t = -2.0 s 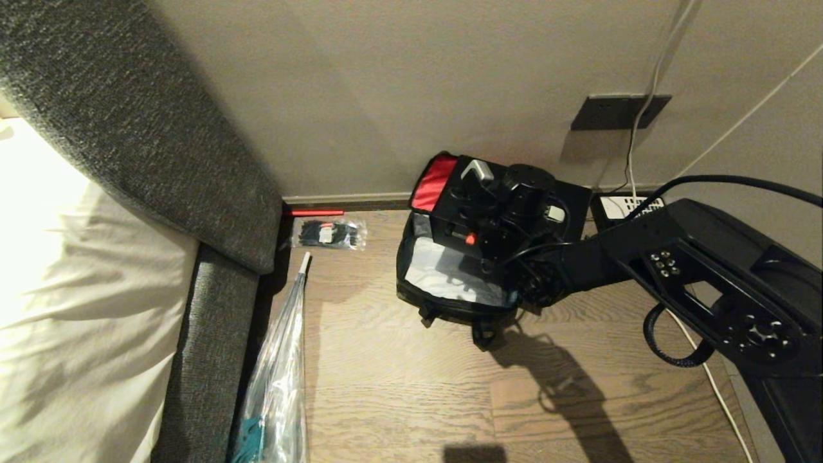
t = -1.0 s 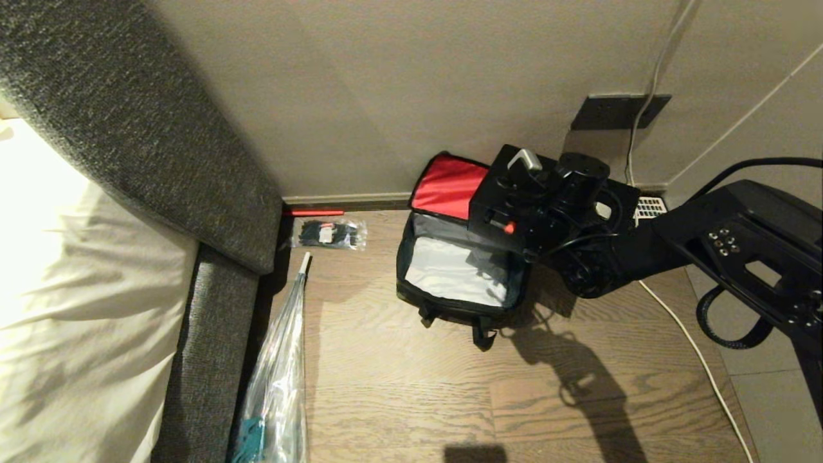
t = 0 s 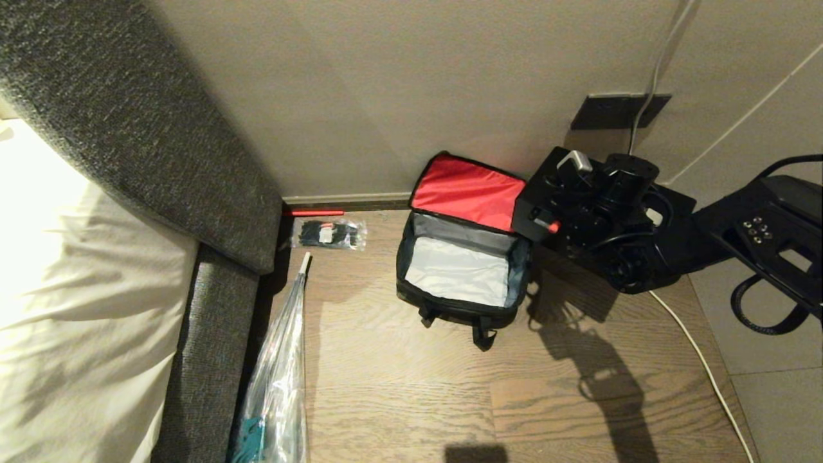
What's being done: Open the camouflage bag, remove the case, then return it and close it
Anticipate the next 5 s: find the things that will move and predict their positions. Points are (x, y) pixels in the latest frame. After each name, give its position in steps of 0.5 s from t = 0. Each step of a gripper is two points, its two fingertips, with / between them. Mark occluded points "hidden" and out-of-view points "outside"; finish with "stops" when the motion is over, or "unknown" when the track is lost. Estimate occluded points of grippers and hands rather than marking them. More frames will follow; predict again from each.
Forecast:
black case with handle: (602, 216) (617, 220) (627, 230) (629, 242) (624, 255) (622, 266) (622, 274) stops
robot's right gripper: (640, 169)/(645, 166) (662, 172)/(667, 169) (682, 179)/(687, 177) (691, 198)/(695, 196) (680, 216)/(684, 214) (674, 232)/(678, 229) (668, 240)/(672, 238) (654, 255)/(671, 244) (637, 292)/(664, 267) (652, 269)/(675, 250) (776, 243)/(777, 242)

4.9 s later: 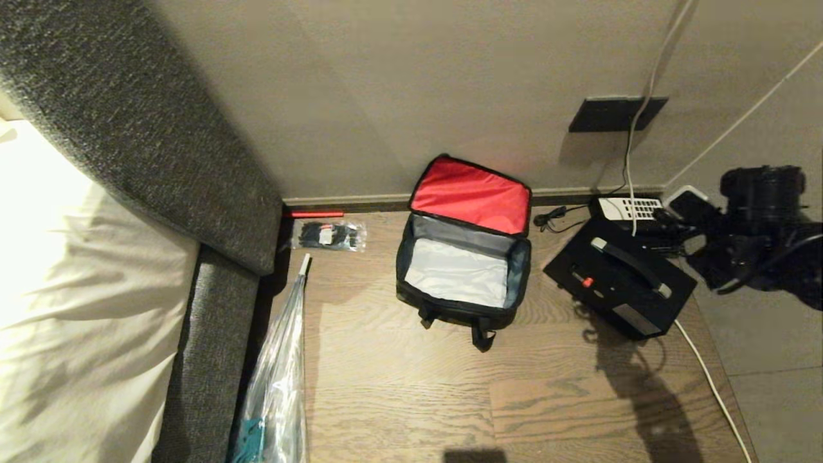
robot's right gripper: (733, 239)/(734, 239) outside outside outside outside outside outside outside outside outside outside

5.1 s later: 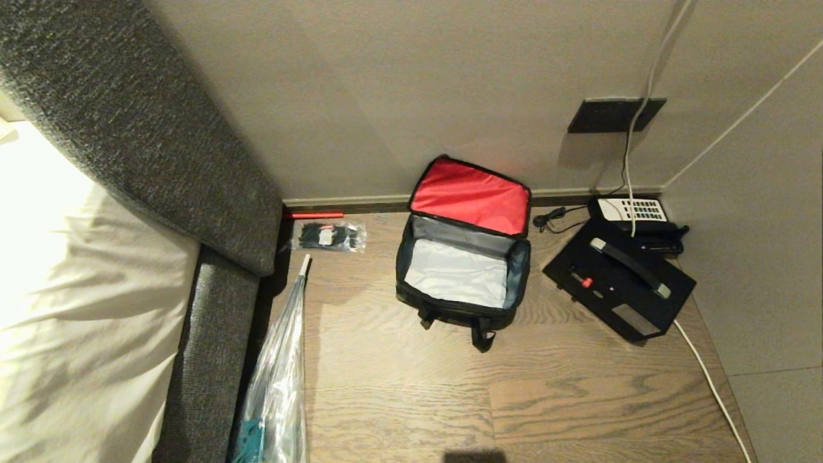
robot's right gripper: outside outside outside (677, 256)/(678, 256) (655, 281)/(679, 286) (660, 274)/(708, 261) (654, 265)/(698, 235) (644, 249)/(684, 219) (632, 266)/(669, 237) (627, 273)/(662, 246) (631, 271)/(667, 245)

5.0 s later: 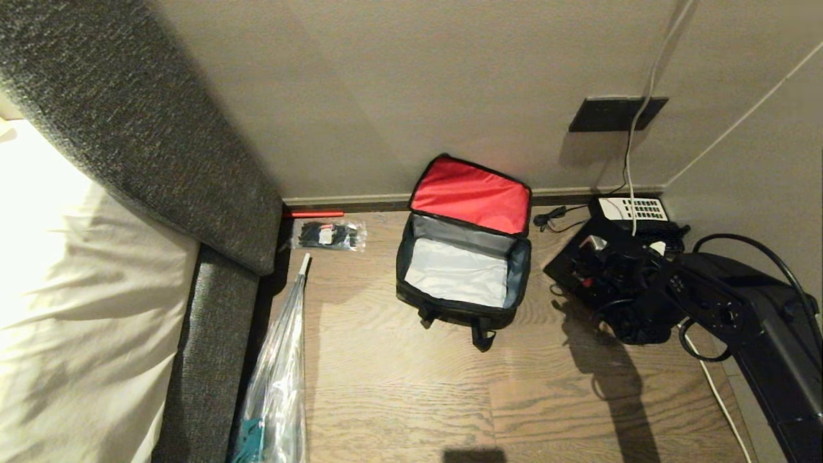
black case with handle: (620, 279) (620, 279) (620, 279) (621, 278) (629, 264) (642, 244) (642, 220) (607, 208) (545, 213) (503, 229) (486, 235)
robot's right gripper: (631, 271)/(667, 245) (648, 257)/(683, 230) (657, 258)/(690, 232) (667, 251)/(683, 240) (678, 239)/(682, 236) (710, 201)/(715, 197) (708, 163)/(714, 158) (651, 141)/(656, 135) (565, 158)/(570, 152) (514, 181)/(518, 176) (495, 183)/(498, 178)

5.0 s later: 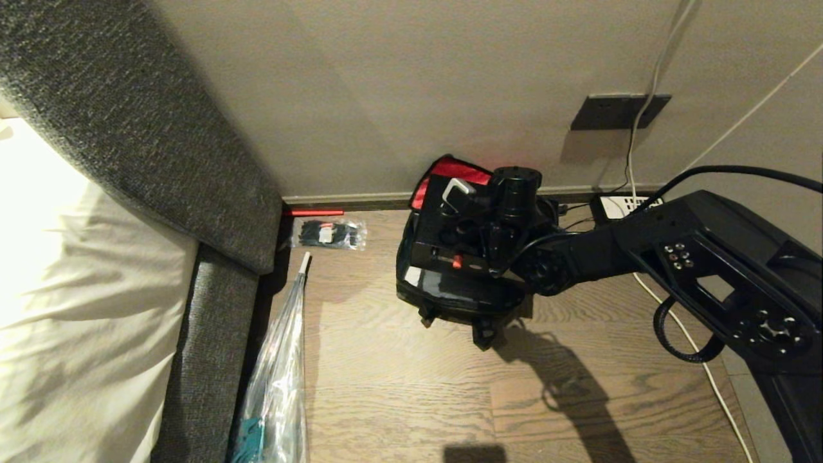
black case with handle: (486, 235) (479, 239) (473, 242) (469, 247) (465, 249) (460, 252) (457, 255) (456, 258) (456, 261) (460, 250) (469, 240)
robot's right gripper: (495, 183)/(498, 178) (487, 184)/(490, 179) (485, 193)/(489, 188) (480, 200)/(484, 196) (477, 204)/(480, 200) (471, 205)/(475, 201) (465, 208)/(468, 203) (463, 215)/(466, 210) (464, 219)/(467, 214) (469, 203)/(472, 198) (481, 190)/(484, 185)

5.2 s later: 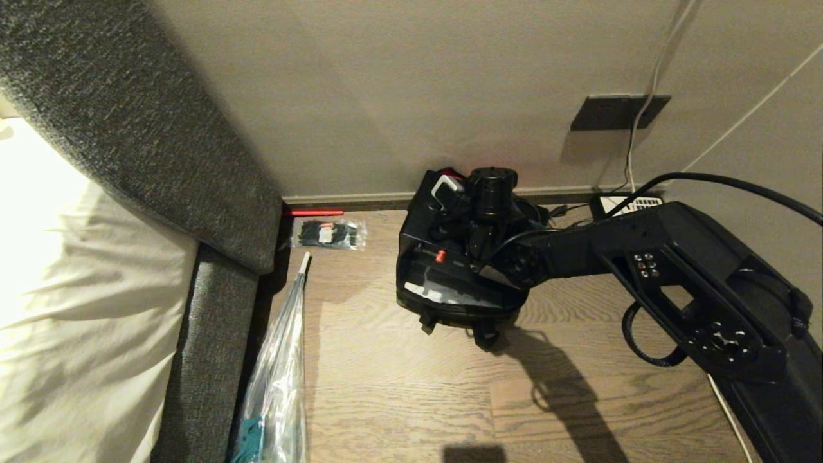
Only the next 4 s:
black case with handle: (473, 237) (473, 241) (472, 245) (474, 247) (482, 241) (489, 250) (489, 253) stops
robot's right gripper: (483, 186)/(487, 182) (474, 200)/(478, 195) (471, 210)/(475, 205) (484, 204)/(488, 199) (492, 193)/(495, 188) (497, 204)/(501, 199) (498, 210)/(502, 205) stops

